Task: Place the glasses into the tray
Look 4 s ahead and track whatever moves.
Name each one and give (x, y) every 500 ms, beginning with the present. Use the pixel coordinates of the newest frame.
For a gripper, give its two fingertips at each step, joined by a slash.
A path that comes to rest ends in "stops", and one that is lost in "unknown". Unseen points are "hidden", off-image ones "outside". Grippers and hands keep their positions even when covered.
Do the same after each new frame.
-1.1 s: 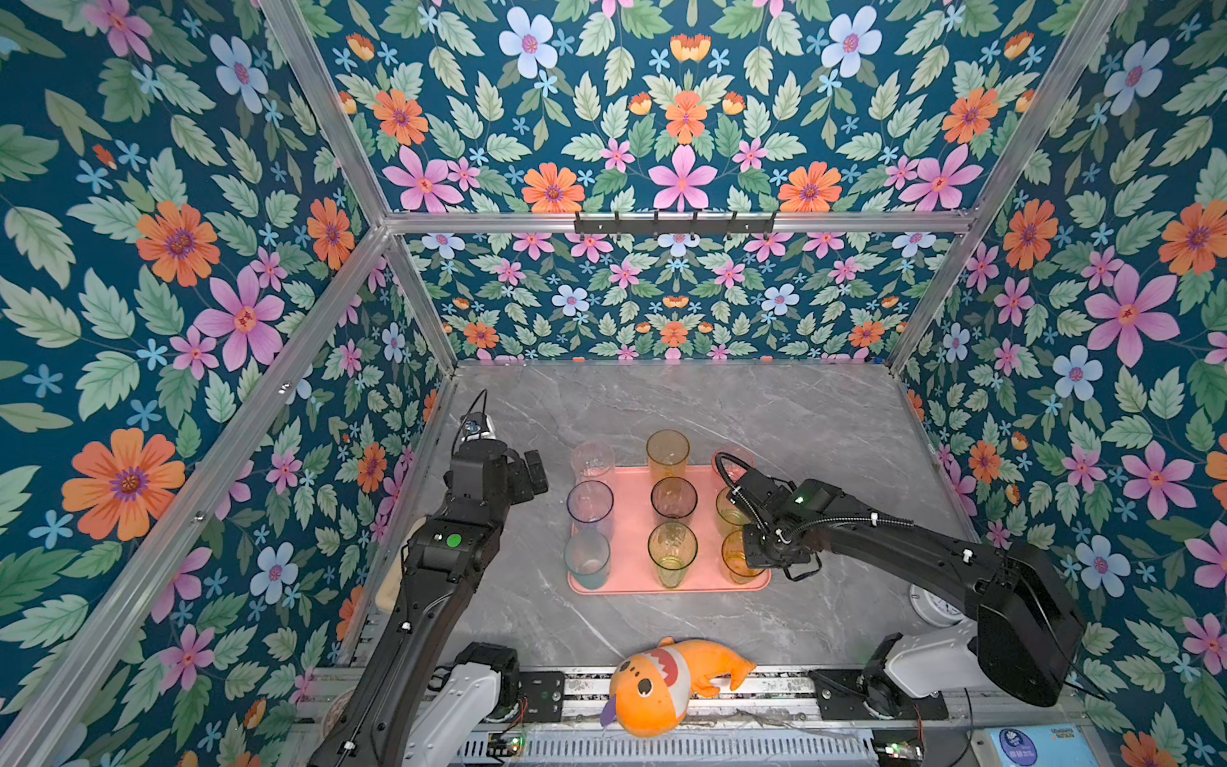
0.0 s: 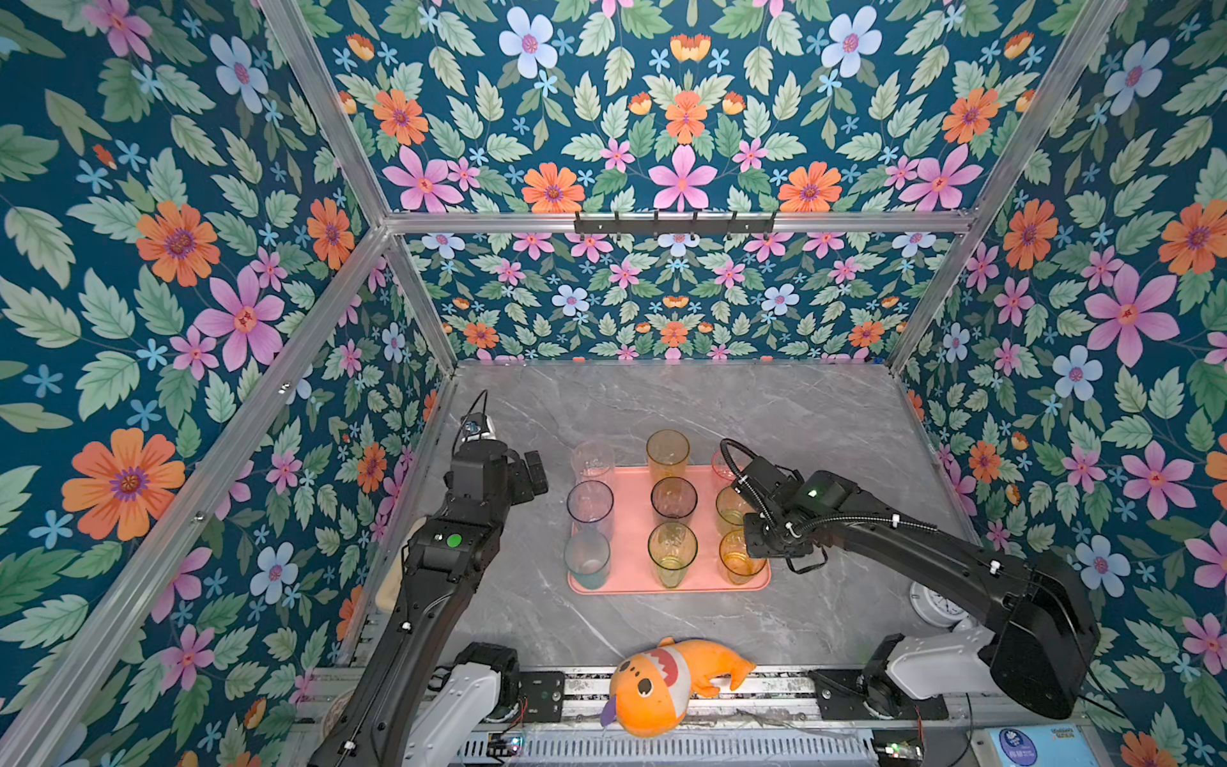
robot's left gripper: (480, 469)/(533, 455) (488, 464)/(540, 450) (473, 450)/(523, 431) (450, 480)/(499, 460) (450, 495)/(498, 479) (458, 482)/(506, 467) (468, 472)/(517, 461) stops
robot's right gripper: (750, 546)/(774, 545) (757, 504)/(791, 502) (791, 459)/(833, 461) (819, 465)/(869, 476) (831, 483)/(880, 496) (826, 474)/(874, 483) (819, 470)/(865, 476) stops

